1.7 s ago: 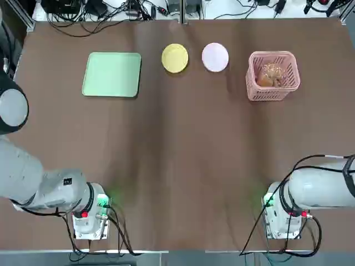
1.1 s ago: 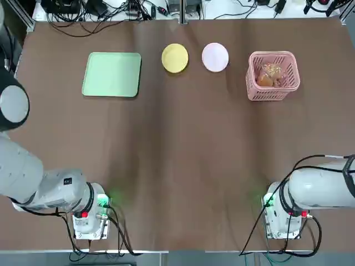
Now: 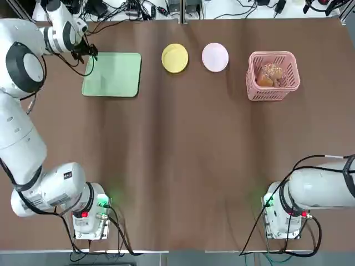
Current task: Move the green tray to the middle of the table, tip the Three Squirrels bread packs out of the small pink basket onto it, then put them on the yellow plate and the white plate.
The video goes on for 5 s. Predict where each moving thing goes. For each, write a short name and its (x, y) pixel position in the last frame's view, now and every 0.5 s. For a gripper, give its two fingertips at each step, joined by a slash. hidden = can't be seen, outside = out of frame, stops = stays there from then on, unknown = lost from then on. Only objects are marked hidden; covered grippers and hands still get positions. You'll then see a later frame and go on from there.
green tray: (112, 74) (112, 74) (112, 74) (112, 74) (113, 77) (115, 84) (119, 97) (128, 105) (149, 110) (175, 112) (189, 114)
left gripper: (83, 63)/(97, 59) (84, 67)/(94, 63) (85, 71)/(91, 66) (86, 74)/(89, 69) (87, 77)/(89, 74) (87, 88)/(90, 84) (91, 98)/(94, 93) (100, 100)/(103, 95) (121, 101)/(125, 96) (147, 105)/(151, 100) (154, 103)/(162, 98)
right gripper: (305, 13)/(327, 16) (305, 13)/(327, 15) (305, 13)/(327, 15) (305, 13)/(327, 15) (305, 13)/(327, 15) (305, 13)/(327, 15) (305, 13)/(327, 15) (305, 13)/(327, 15) (305, 13)/(327, 15) (297, 15)/(318, 17) (280, 28)/(298, 29)

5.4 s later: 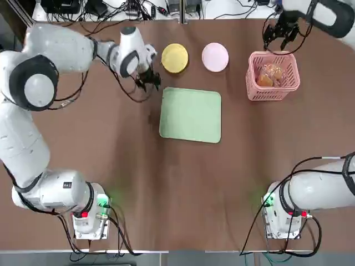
small pink basket: (273, 76) (273, 76) (273, 76) (273, 76) (273, 76) (271, 74) (273, 66) (258, 63) (230, 67) (209, 72) (194, 77)
wrapped bread pack: (273, 71) (273, 71) (273, 71) (273, 71) (273, 71) (271, 70) (273, 61) (260, 59) (236, 63) (218, 69) (204, 76)
wrapped bread pack: (265, 81) (265, 81) (265, 81) (265, 81) (265, 81) (264, 79) (266, 70) (254, 67) (229, 71) (211, 76) (198, 82)
wrapped bread pack: (277, 81) (277, 81) (277, 81) (277, 81) (276, 81) (276, 79) (277, 71) (264, 68) (238, 73) (219, 78) (204, 85)
left gripper: (145, 91)/(159, 89) (112, 59)/(128, 58) (85, 31)/(102, 32) outside outside outside outside outside outside outside outside
right gripper: (265, 49)/(282, 49) (250, 65)/(266, 64) (245, 74)/(259, 72) (244, 78)/(256, 76) (247, 78)/(253, 76) (247, 75)/(251, 73) (250, 65)/(254, 64) (239, 59)/(243, 57) (216, 57)/(221, 55) (200, 58)/(204, 57) (187, 62)/(191, 61)

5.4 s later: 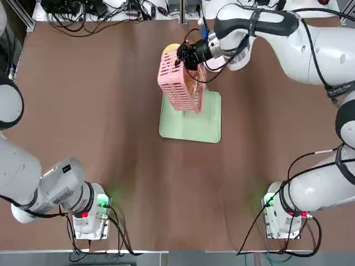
small pink basket: (182, 81) (180, 85) (176, 84) (171, 87) (167, 90) (164, 93) (164, 95) (166, 95) (170, 94) (174, 95) (178, 96)
wrapped bread pack: (194, 81) (194, 96) (190, 96) (186, 99) (182, 101) (182, 106) (188, 116) (191, 120) stops
wrapped bread pack: (192, 90) (192, 89) (189, 89) (184, 92) (179, 96) (178, 99) (179, 101) (181, 102) (183, 102) hidden hidden
right gripper: (176, 65)/(181, 64) (175, 73)/(180, 73) (173, 73)/(177, 72) (170, 77)/(174, 77) (167, 80)/(170, 82) (165, 84)/(168, 86) (166, 86)/(169, 88) (168, 86)/(171, 88) (174, 86)/(176, 88) (181, 88)/(183, 90) (187, 90)/(190, 93)

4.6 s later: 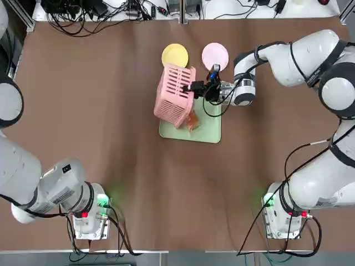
small pink basket: (175, 95) (179, 96) (184, 96) (186, 98) (185, 98) (188, 97) (192, 96) (193, 95) (190, 94) (185, 90) (181, 89)
wrapped bread pack: (191, 120) (192, 121) (194, 121) (194, 121) (195, 121) (196, 121) (198, 120) stops
right gripper: (183, 88)/(185, 90) (189, 91)/(191, 93) (195, 94)/(197, 96) (197, 98)/(199, 99) (197, 97)/(199, 99) (200, 97)/(202, 98) (204, 96)/(206, 98) (206, 95)/(208, 97) (201, 94)/(204, 96) (197, 90)/(199, 92) (194, 89)/(196, 91)

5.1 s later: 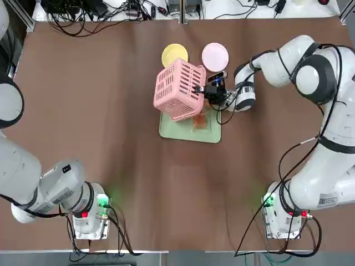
small pink basket: (180, 89) (174, 86) (169, 82) (170, 75) (177, 57) (196, 51) (219, 49) (253, 59) (281, 66) (290, 70) (289, 78)
left gripper: outside outside outside outside (77, 25)/(93, 24) (86, 43)/(102, 43) (97, 64)/(113, 65) (133, 84)/(150, 85) (148, 97)/(165, 96) (148, 94)/(165, 93) (140, 83)/(156, 81)
right gripper: (193, 89)/(195, 91) (187, 86)/(190, 89) (183, 83)/(185, 85) (185, 75)/(187, 77) (190, 51)/(193, 53) (205, 42)/(208, 44) (223, 38)/(226, 40) (255, 52)/(258, 52) (271, 61)/(275, 60) (273, 69)/(277, 67) (271, 79)/(275, 77)

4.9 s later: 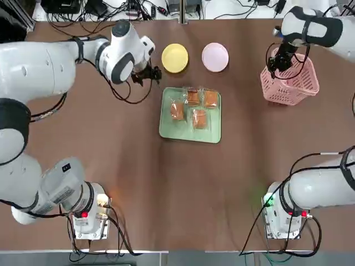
small pink basket: (290, 76) (288, 81) (288, 85) stops
left gripper: (142, 85)/(159, 84) (137, 75)/(153, 72) (139, 74)/(154, 70) (151, 88)/(167, 84) (159, 100)/(175, 96) (162, 110)/(178, 105) (167, 115)/(183, 110) (169, 113)/(184, 107) (170, 111)/(185, 106) (170, 112)/(183, 107) (170, 114)/(180, 109)
right gripper: (272, 77)/(276, 75) (269, 83)/(273, 81) (265, 83)/(275, 83) (273, 55)/(288, 57) (287, 31)/(306, 33) (303, 14)/(325, 15) stops

